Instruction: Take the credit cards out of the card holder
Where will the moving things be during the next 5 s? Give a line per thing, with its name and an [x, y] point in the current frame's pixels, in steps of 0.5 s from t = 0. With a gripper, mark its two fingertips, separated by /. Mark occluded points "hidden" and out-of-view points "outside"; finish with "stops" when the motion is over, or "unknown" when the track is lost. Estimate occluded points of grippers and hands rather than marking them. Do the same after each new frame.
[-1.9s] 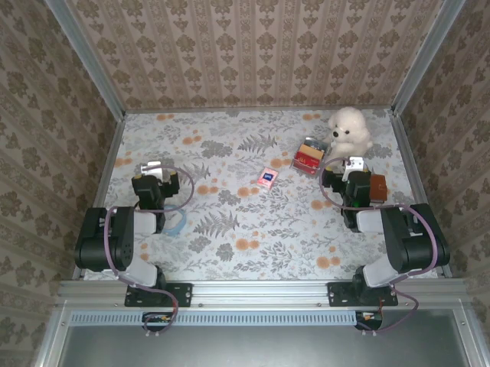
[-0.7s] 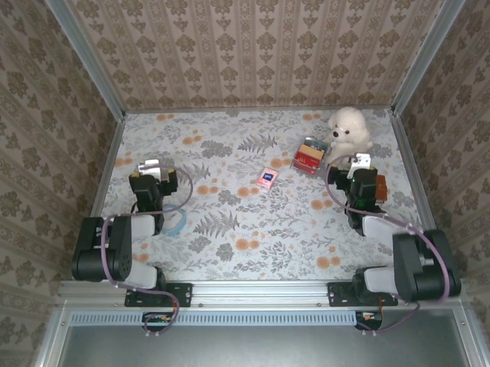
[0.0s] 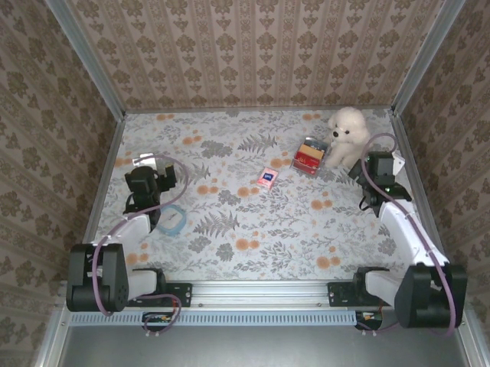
brown leather card holder: hidden [374, 188] [349, 199] [323, 209] [297, 220] [296, 221] [288, 220] [280, 219] [272, 218] stops
robot's left gripper: [137, 172]/[165, 168] [137, 173]/[165, 168] [135, 174]/[163, 168] [136, 174]/[163, 169] [139, 175]/[167, 170] [170, 162]/[197, 162] [217, 200]/[235, 196] [244, 219]/[257, 215] [257, 219]/[265, 214] [260, 217]/[266, 213] [262, 214]/[264, 212]
robot's right gripper: [362, 169]/[386, 185] [376, 168]/[391, 184] [369, 177]/[384, 190] [339, 188]/[354, 199] [300, 204]/[317, 213] [296, 218]/[311, 225] [278, 224]/[289, 228] [281, 216]/[291, 220] [276, 215]/[284, 218] [274, 214]/[281, 217] [273, 212]/[282, 216]

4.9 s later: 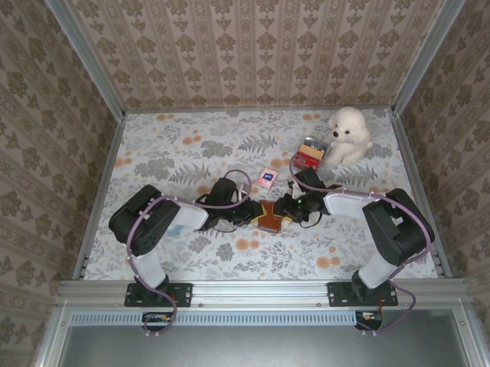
brown leather card holder: [270, 216] hidden hidden [239, 209] [238, 208] [238, 208] [245, 214] [250, 221] [251, 226] stops
robot's left gripper: [262, 215]/[265, 214] [244, 205]/[247, 205] [236, 195]/[238, 196] [234, 198]/[250, 209] [205, 200]/[232, 201] [182, 207]/[208, 200] [181, 212]/[205, 204] [191, 215]/[213, 205] [209, 226]/[222, 217] [224, 231]/[235, 224] [229, 233]/[239, 226]
robot's right gripper: [273, 213]/[281, 217] [279, 194]/[298, 200] [298, 200]/[320, 209] [304, 209]/[328, 220] [285, 202]/[304, 206] [230, 194]/[249, 190] [241, 198]/[258, 192] [268, 211]/[283, 207] [261, 218]/[275, 215] [256, 222]/[270, 219] [251, 229]/[262, 230]

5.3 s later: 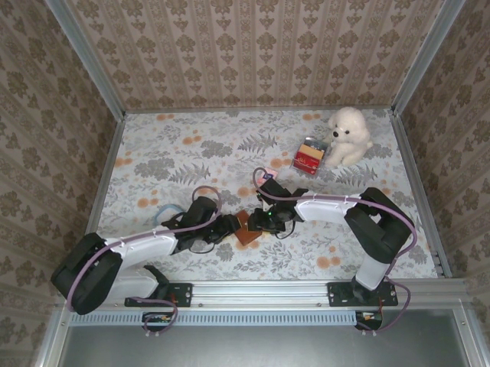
brown leather card holder: [246, 228] [245, 228] [246, 226] [247, 224] [248, 222] [248, 222] [248, 223] [248, 223] [248, 224] [248, 223] [251, 217]
robot's left gripper: [231, 232]/[239, 226] [230, 234]/[238, 228] [234, 232]/[240, 226] [238, 229]/[240, 227] [242, 223]/[243, 222] [241, 224]/[242, 223] [241, 224]/[242, 224] [241, 225]/[242, 224] [241, 225]/[241, 224] [231, 227]/[242, 221] [208, 211]/[228, 201]
robot's right gripper: [250, 230]/[260, 231] [251, 230]/[259, 231] [252, 231]/[258, 232] [252, 230]/[259, 231] [254, 218]/[267, 219] [249, 217]/[258, 218] [248, 221]/[258, 221] [254, 220]/[262, 220] [263, 221]/[271, 221] [262, 218]/[264, 218] [260, 207]/[261, 207]

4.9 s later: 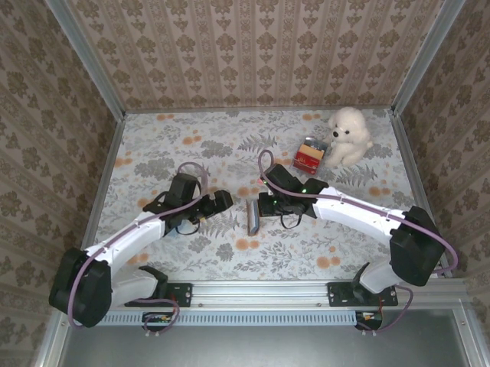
brown leather card holder: [253, 217] [243, 216] [248, 216] [253, 216] stops
robot's left gripper: [210, 212]/[230, 202] [205, 211]/[226, 202] [216, 211]/[233, 203] [229, 213]/[241, 207] [234, 215]/[246, 209] [237, 216]/[245, 212] [243, 212]/[247, 210] [260, 216]/[266, 213] [262, 217]/[268, 215] [255, 212]/[261, 210] [250, 215]/[255, 214]
robot's right gripper: [261, 207]/[263, 207] [259, 206]/[260, 206] [283, 209]/[284, 209] [284, 210]/[285, 210] [284, 213]/[285, 213] [285, 214]/[286, 214] [286, 214]/[286, 215] [286, 215]/[286, 215] [286, 216]/[287, 216] [284, 212]/[289, 213] [280, 203]/[290, 204]

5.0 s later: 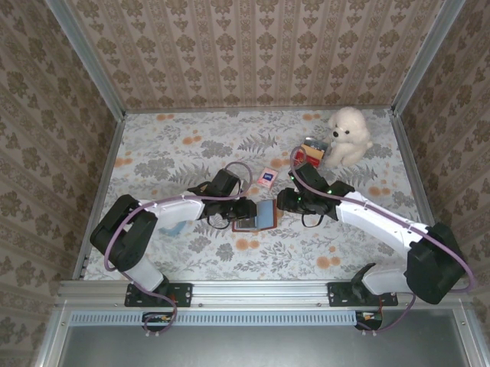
robot's left gripper: [250, 215]/[255, 214] [238, 208]/[242, 207] [237, 215]/[241, 213] [237, 216]/[241, 215] [237, 215]/[240, 214] [238, 215]/[240, 214] [238, 215]/[240, 214] [235, 217]/[239, 215] stops
robot's right gripper: [280, 203]/[290, 204] [263, 210]/[273, 210] [262, 213]/[275, 212] [262, 216]/[271, 215] [260, 217]/[267, 217] [255, 214]/[262, 215] [252, 214]/[257, 214] [270, 216]/[277, 217] [252, 217]/[257, 217] stops

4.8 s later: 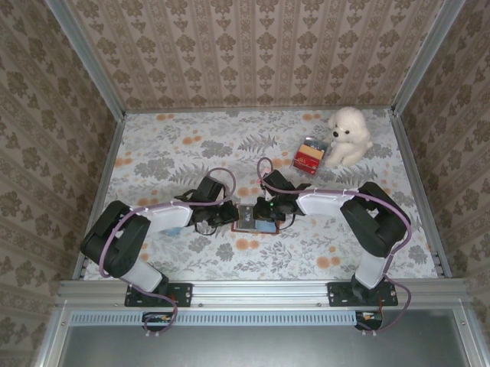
robot's right gripper: [255, 217]/[258, 217] [253, 216]/[256, 217] [253, 216]/[255, 217] [257, 215]/[258, 216] [261, 216]/[261, 216] [261, 216]/[262, 216] [267, 215]/[268, 215] [260, 218]/[264, 219] [258, 219]/[259, 219] [262, 218]/[262, 218] [259, 217]/[264, 219]

